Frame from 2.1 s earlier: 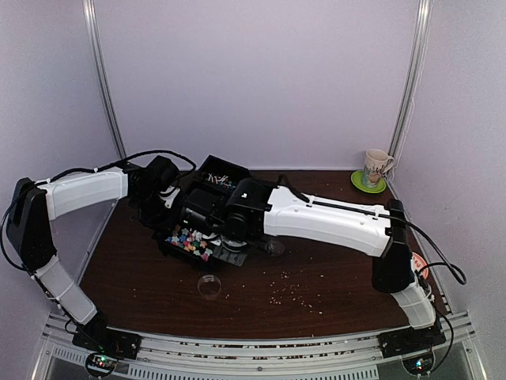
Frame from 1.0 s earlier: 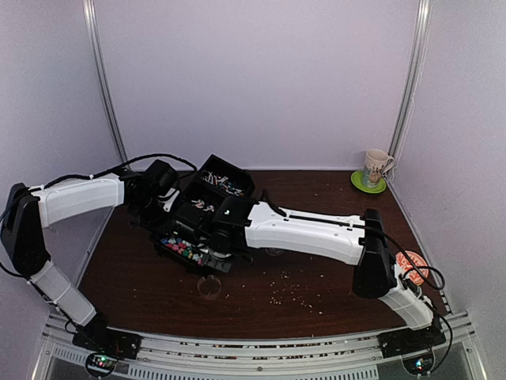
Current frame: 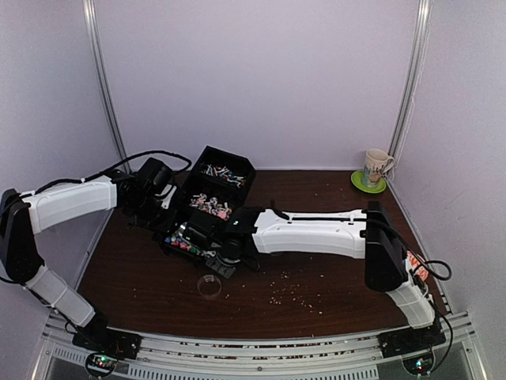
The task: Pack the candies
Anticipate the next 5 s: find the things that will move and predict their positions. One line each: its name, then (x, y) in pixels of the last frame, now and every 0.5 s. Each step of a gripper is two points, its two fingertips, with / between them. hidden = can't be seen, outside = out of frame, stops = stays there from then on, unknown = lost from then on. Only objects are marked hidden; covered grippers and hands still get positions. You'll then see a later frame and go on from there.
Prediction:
black three-compartment candy bin: (207, 207) (202, 212) (201, 213) (204, 211) (208, 214) (212, 215) stops
metal scoop: (187, 235) (198, 225) (207, 221) (207, 219) hidden hidden hidden hidden hidden hidden hidden
portion of colorful star candies: (183, 245) (189, 245) (192, 243) (199, 238) (203, 239) (206, 240) hidden hidden hidden hidden (211, 241)
robot's left gripper: (169, 228)/(171, 228) (167, 233)/(170, 233) (167, 234)/(169, 234) (171, 230)/(174, 230) (176, 234)/(178, 234) (180, 236)/(182, 236) (183, 237)/(185, 237) (185, 237)/(187, 237) (187, 231)/(193, 231) (183, 224)/(197, 224) (169, 201)/(192, 199)
robot's right gripper: (227, 257)/(228, 255) (230, 238)/(232, 236) (243, 240)/(244, 238) (241, 231)/(243, 228) (249, 225)/(250, 222) (252, 224)/(252, 222) (254, 227)/(254, 225) (253, 217)/(253, 214) (258, 223)/(257, 220) (258, 219)/(257, 217) (261, 206)/(262, 203)

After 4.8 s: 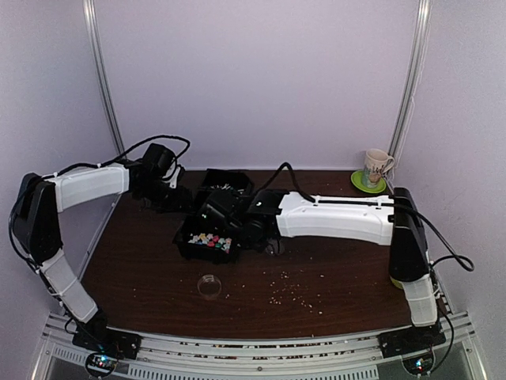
metal scoop: hidden hidden hidden (286, 201) (278, 210) (275, 213) (279, 218) (283, 220) stops
robot's left gripper: (176, 210)/(194, 209) (162, 186)/(187, 185) (185, 179)/(208, 180) (215, 178)/(235, 179) (246, 200)/(260, 200) (256, 204)/(258, 204) (260, 207)/(260, 207) (261, 210)/(262, 210) stops
robot's right gripper: (258, 209)/(258, 206) (276, 206)/(277, 203) (302, 219)/(304, 216) (309, 221)/(311, 219) (300, 228)/(302, 225) (297, 229)/(298, 226) (298, 236)/(304, 225) (298, 243)/(307, 227) (301, 242)/(309, 225) (301, 237)/(306, 228) (300, 237)/(304, 230)

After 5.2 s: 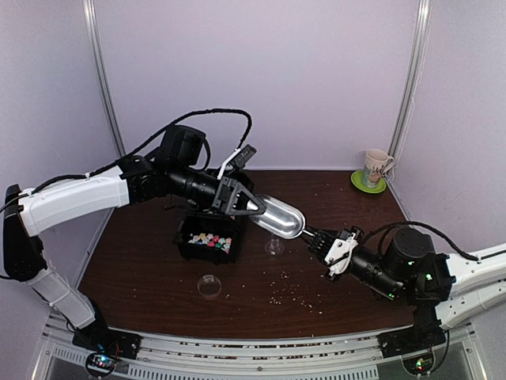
metal scoop: (286, 221) (286, 221) (284, 218) (282, 209) (285, 202) (276, 215) (267, 227) (264, 228) (266, 213) stops
robot's left gripper: (264, 211)/(264, 211) (264, 211)/(265, 211) (262, 212)/(266, 211) (192, 186)/(209, 184) (177, 224)/(198, 226) (183, 231)/(195, 232) (186, 234)/(191, 235) (188, 234)/(190, 234) (195, 239)/(197, 238) (187, 236)/(189, 236) (182, 227)/(184, 227)
robot's right gripper: (300, 236)/(304, 230) (301, 237)/(305, 229) (302, 236)/(303, 233) (297, 222)/(298, 220) (299, 211)/(301, 209) (291, 222)/(292, 220) (281, 231)/(282, 229) (277, 231)/(278, 229) (280, 215)/(281, 213) stops

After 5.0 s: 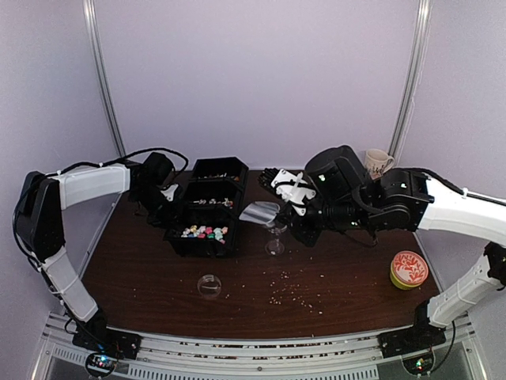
black three-compartment candy bin: (208, 208) (208, 210) (208, 211) (206, 213) (204, 216) (203, 216) (204, 218) stops
metal scoop: (267, 215) (259, 211) (251, 203) (244, 214) (237, 225) (225, 235) hidden hidden (198, 245) (201, 246) (207, 248)
portion of colorful star candies: (206, 233) (206, 235) (204, 237) (202, 240) (200, 244) (198, 246) (196, 249) (192, 250) (186, 249) (188, 249) (195, 248)
robot's left gripper: (181, 229)/(184, 228) (181, 231)/(183, 230) (180, 232)/(183, 231) (176, 236)/(179, 236) (175, 236)/(178, 236) (175, 236)/(178, 236) stops
robot's right gripper: (279, 216)/(280, 214) (269, 211)/(270, 209) (261, 197)/(262, 195) (251, 192)/(252, 190) (248, 216)/(249, 214) (239, 236)/(239, 235) (230, 244)/(231, 242) (217, 248)/(218, 246) (205, 250)/(206, 248) (207, 253)/(208, 252) (218, 254)/(219, 253)

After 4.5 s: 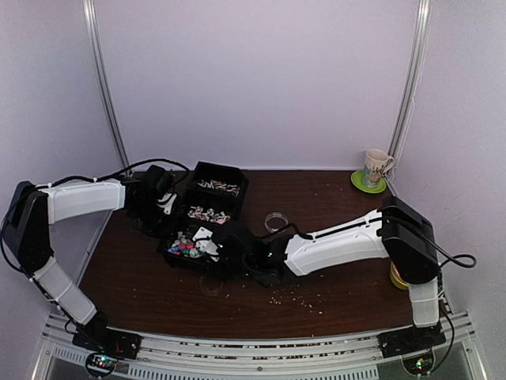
metal scoop: (202, 246) (207, 248) (213, 249) (222, 233) (250, 203) (278, 207) (302, 219) (304, 220) (302, 219) (301, 218) (291, 210)
portion of colorful star candies: (188, 249) (195, 248) (203, 248) (213, 232) (248, 205) (277, 209) (299, 219) (298, 220) (279, 234) (274, 244) (274, 245)
robot's right gripper: (208, 253)/(209, 252) (218, 254)/(220, 253) (224, 254)/(225, 253) (235, 243)/(236, 241) (262, 209)/(263, 207) (307, 210)/(308, 208) (317, 223)/(318, 222) (312, 223)/(313, 221) (308, 221)/(310, 219) (310, 218)/(311, 217) (302, 208)/(303, 207)

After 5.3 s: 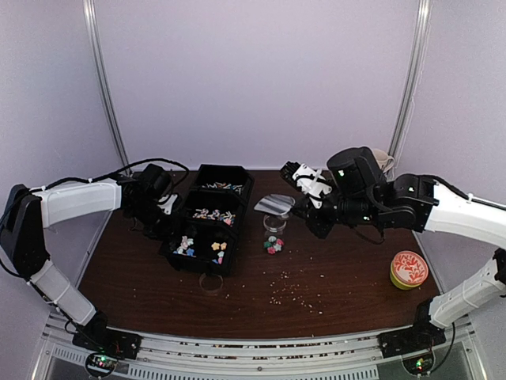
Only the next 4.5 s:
metal scoop: (281, 207) (276, 207) (266, 205) (251, 214) (236, 240) (240, 218) (237, 231) (223, 247) (209, 249) (197, 248)
robot's left gripper: (178, 239)/(180, 239) (177, 239)/(180, 239) (176, 239)/(179, 238) (176, 238)/(178, 238) (181, 239)/(184, 239) (195, 242)/(197, 241) (188, 242)/(190, 242) (181, 242)/(184, 242) (177, 239)/(179, 240) (170, 238)/(172, 239)
robot's right gripper: (294, 209)/(295, 207) (288, 210)/(289, 208) (277, 205)/(278, 203) (263, 212)/(264, 210) (245, 239)/(246, 237) (249, 215)/(250, 213) (251, 224)/(252, 222) (237, 247)/(237, 245) (220, 252)/(220, 250) (205, 248)/(205, 246)

